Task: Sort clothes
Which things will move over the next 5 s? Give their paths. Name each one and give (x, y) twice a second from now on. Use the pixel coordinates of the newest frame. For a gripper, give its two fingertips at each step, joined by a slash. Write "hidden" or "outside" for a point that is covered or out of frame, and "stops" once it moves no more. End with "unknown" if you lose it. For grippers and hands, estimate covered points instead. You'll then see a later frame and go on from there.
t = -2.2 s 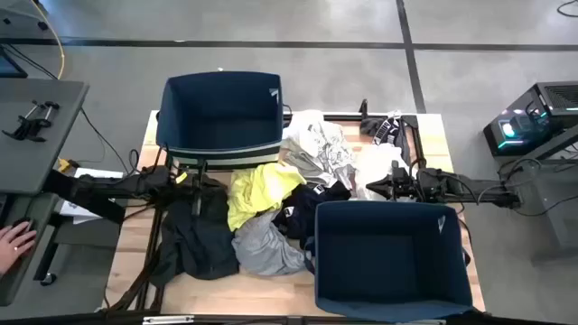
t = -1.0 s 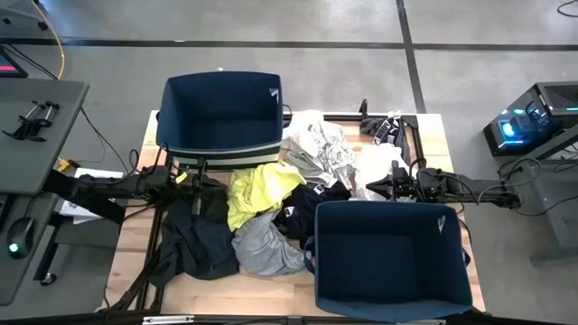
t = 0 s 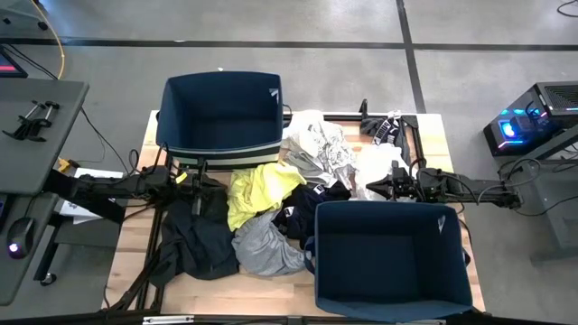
white garment: (386, 176) (386, 176) (386, 176) (386, 176) (386, 176) (386, 176) (385, 177) (382, 171) (389, 160) (410, 157) (402, 194)
robot's left gripper: (228, 187)/(228, 187) (228, 187)/(228, 187) (228, 186)/(228, 186) (224, 177)/(224, 177) (220, 170)/(220, 170) stops
robot's right gripper: (366, 186)/(366, 186) (366, 186)/(366, 186) (365, 184)/(365, 184) (405, 132)/(405, 132) (394, 117)/(395, 117) (378, 152)/(391, 144) (376, 174)/(392, 169) (378, 166)/(380, 165) (386, 113)/(387, 112) (449, 60)/(447, 59) (404, 177)/(401, 176)

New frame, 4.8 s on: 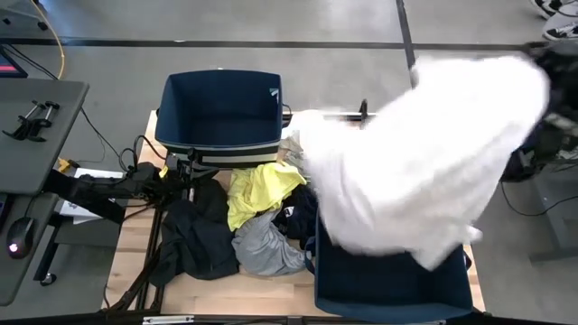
white garment: (423, 155) (372, 253) (374, 272) stops
gray underwear with lettered waistband: hidden (387, 147) (387, 147) (387, 147) (387, 147) (387, 147) (387, 147) (387, 146) (387, 145) (387, 144) (380, 137)
robot's right gripper: (480, 110)/(476, 108) (375, 247)/(374, 246) (379, 276)/(380, 274) (383, 279)/(391, 274) (379, 283)/(386, 277) (358, 234)/(363, 229) (377, 127)/(392, 125) (384, 144)/(399, 141) (381, 163)/(395, 162) (384, 157)/(389, 157) (385, 153)/(385, 153)

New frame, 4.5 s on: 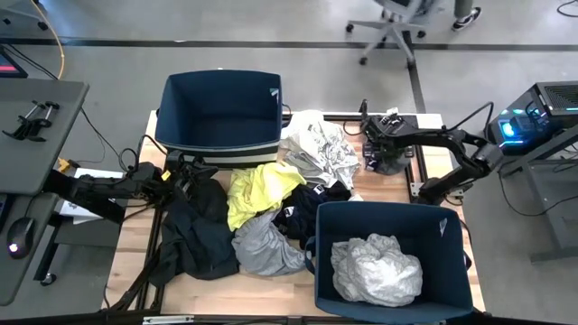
gray underwear with lettered waistband: (387, 144) (380, 137) (374, 129) (368, 122) (321, 142) (286, 156) (279, 165) (277, 165) (246, 121) (213, 96) (212, 127)
robot's left gripper: (219, 168)/(219, 168) (212, 162)/(212, 162) (210, 151)/(210, 151) (215, 142)/(215, 142) (234, 131)/(234, 133) (263, 119)/(263, 141) (280, 135)/(279, 157) (284, 157)/(283, 159) (252, 110)/(252, 111) (221, 64)/(222, 65) (221, 134)/(221, 135)
robot's right gripper: (384, 157)/(389, 157) (385, 153)/(385, 153) (385, 115)/(385, 115) (374, 107)/(374, 107) (346, 111)/(346, 111) (274, 142)/(274, 142) (269, 144)/(269, 144) (268, 143)/(268, 141) (334, 100)/(335, 84) (338, 101)/(342, 88) (326, 126)/(330, 113)

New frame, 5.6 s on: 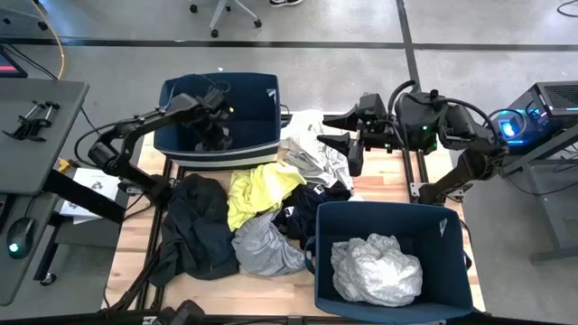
dark slate-blue garment: (199, 237) (199, 237) (199, 237) (199, 237) (199, 238) (202, 237) (209, 227) (207, 181) (193, 98) (203, 104) (219, 126)
robot's left gripper: (216, 142)/(220, 146) (217, 106)/(226, 113) (215, 149)/(216, 160) (209, 223)/(210, 232) (220, 229)/(218, 242) (219, 226)/(218, 233) (213, 234)/(213, 235) (202, 150)/(202, 150) (175, 58)/(175, 58) (207, 75)/(207, 75) (224, 124)/(224, 124)
robot's right gripper: (318, 137)/(322, 124) (318, 137)/(323, 124) (319, 125)/(324, 110) (320, 110)/(326, 96) (320, 117)/(326, 104) (319, 125)/(324, 112) (318, 122)/(324, 108) (316, 114)/(322, 98) (316, 114)/(322, 99) (316, 111)/(322, 97) (307, 129)/(312, 117)

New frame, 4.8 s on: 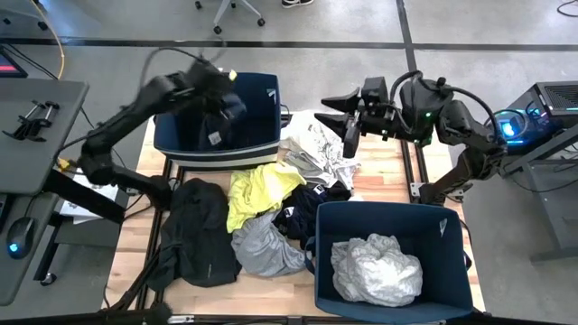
dark slate-blue garment: (219, 120) (219, 134) (222, 136) (222, 137) (222, 137) (222, 137) (222, 137) (222, 137) hidden (222, 137) hidden
charcoal black garment: (197, 237) (197, 237) (197, 237) (197, 237) (197, 237) (197, 237) (198, 238) (195, 251) (217, 172) (176, 87) (200, 93)
robot's left gripper: (224, 105)/(224, 105) (224, 137)/(227, 140) (217, 114)/(225, 120) (209, 160)/(210, 167) (199, 212)/(200, 217) (191, 213)/(203, 225) (205, 212)/(219, 221) (201, 223)/(202, 224) (201, 173)/(200, 173) (148, 46)/(148, 46) (193, 51)/(193, 51)
robot's right gripper: (315, 115)/(320, 103) (304, 138)/(309, 125) (305, 133)/(312, 119) (307, 113)/(315, 99) (308, 109)/(315, 95) (306, 114)/(312, 100) (306, 114)/(312, 100) (305, 113)/(312, 99) (303, 105)/(310, 90) stops

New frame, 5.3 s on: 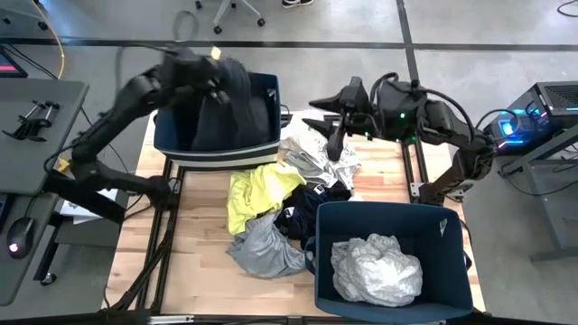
charcoal black garment: (228, 110) (217, 134) stops
navy garment with white lettering: (303, 210) (303, 210) (303, 210) (303, 210) (303, 210) (303, 203) (300, 164) (273, 129) (275, 141) (262, 132) (237, 88)
robot's left gripper: (220, 78)/(220, 78) (221, 150)/(222, 151) (216, 127)/(225, 135) (215, 119)/(221, 128) (209, 128)/(213, 138) (213, 128)/(216, 140) (230, 118)/(228, 136) (291, 117)/(291, 141) (285, 125)/(289, 147) (267, 116)/(267, 118) (229, 78)/(230, 79)
robot's right gripper: (303, 119)/(309, 106) (308, 145)/(313, 131) (310, 135)/(317, 123) (288, 183)/(294, 170) (306, 205)/(314, 194) (309, 201)/(309, 200) (307, 151)/(307, 150) (284, 126)/(284, 126) (281, 135)/(282, 135) (297, 136)/(299, 129) (327, 118)/(332, 109)

